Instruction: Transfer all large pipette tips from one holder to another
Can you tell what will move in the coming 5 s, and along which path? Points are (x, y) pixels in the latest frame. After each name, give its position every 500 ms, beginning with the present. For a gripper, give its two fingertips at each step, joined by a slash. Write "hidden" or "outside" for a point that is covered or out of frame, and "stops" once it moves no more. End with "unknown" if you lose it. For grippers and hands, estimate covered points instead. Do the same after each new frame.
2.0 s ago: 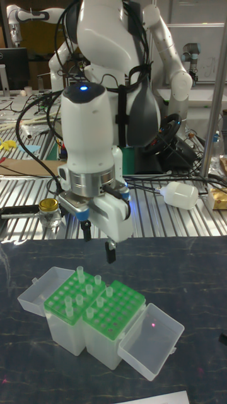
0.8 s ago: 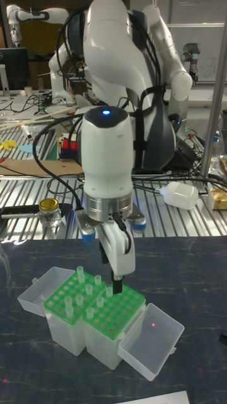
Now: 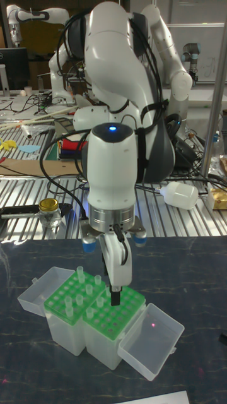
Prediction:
robot gripper: (107, 274)/(115, 304) (107, 277)/(115, 307) (107, 280)/(114, 310) (107, 282)/(113, 312) (107, 281)/(113, 311) (106, 280)/(113, 311) (107, 282)/(113, 308) (108, 283)/(112, 304) (108, 285)/(112, 302) (109, 287)/(111, 299) (109, 290)/(111, 297)

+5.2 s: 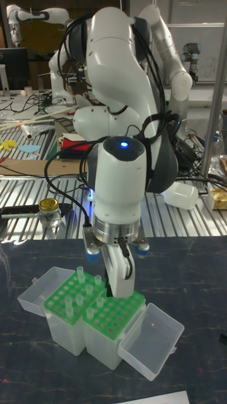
translucent large pipette tip: hidden (109, 288) (110, 283) (111, 273) (113, 264) (111, 258) (108, 252) (105, 247) (99, 246) (90, 245) (84, 246)
robot gripper: (109, 291)/(111, 296) (109, 273)/(110, 278) (110, 261)/(111, 265) (111, 252)/(113, 257) (113, 244)/(115, 248) (111, 238)/(114, 242) (106, 231)/(111, 235) (102, 226)/(109, 230) (97, 225)/(104, 229) (88, 224)/(96, 228) (82, 225)/(91, 228)

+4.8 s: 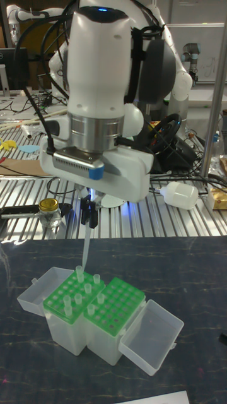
translucent large pipette tip: (86, 244) (82, 247) (77, 251) (73, 253) (73, 254) (72, 254) (69, 254) (71, 253) (74, 252) stops
robot gripper: (84, 224)/(93, 227) (79, 227)/(88, 230) (74, 230)/(83, 233) (70, 233)/(79, 235) (69, 234)/(78, 236) (68, 235)/(77, 237) (66, 235)/(75, 237) (68, 234)/(77, 236) stops

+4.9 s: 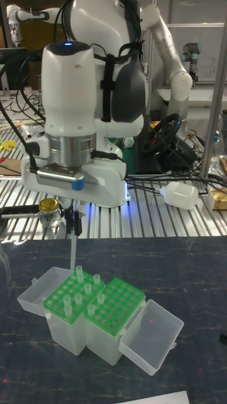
translucent large pipette tip: (73, 252) (72, 255) (71, 258) (71, 261) (72, 266) (72, 273) (73, 293) (73, 296) stops
robot gripper: (69, 233)/(78, 235) (68, 236)/(77, 238) (67, 239)/(76, 241) (67, 243)/(76, 245) (68, 247)/(76, 249) (67, 250)/(78, 253) (62, 248)/(83, 254) (62, 247)/(88, 255) (64, 245)/(93, 256) (65, 243)/(98, 257) (73, 244)/(102, 263)

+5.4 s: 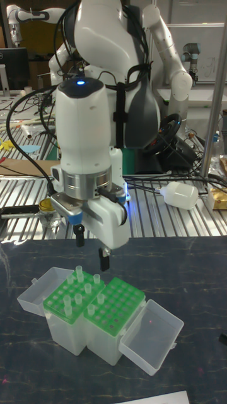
robot gripper: (81, 246)/(105, 270) (86, 251)/(104, 279) (92, 260)/(102, 291) (96, 265)/(101, 298) (98, 270)/(101, 303) (99, 273)/(101, 306) (100, 276)/(102, 309) (101, 280)/(103, 313) (101, 285)/(105, 317) (101, 287)/(104, 316) (102, 289)/(104, 314)

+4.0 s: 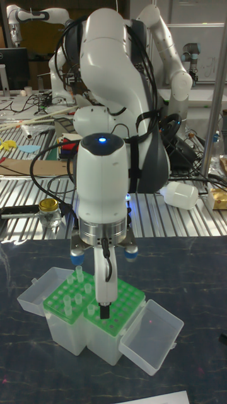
translucent large pipette tip: hidden hidden hidden hidden hidden hidden hidden hidden hidden (106, 310) (106, 297)
clear tip box with green rack: (131, 326) (131, 326) (131, 326) (132, 327) (132, 327) (132, 327) (132, 327) (132, 327) (134, 327) (136, 326) (135, 323)
robot gripper: (101, 285)/(105, 317) (101, 287)/(104, 316) (102, 289)/(104, 314) (102, 292)/(104, 313) (102, 294)/(103, 311) (102, 296)/(103, 309) (102, 298)/(103, 308) (102, 301)/(103, 306) (105, 295)/(106, 301) (109, 289)/(110, 294) (108, 276)/(109, 281)

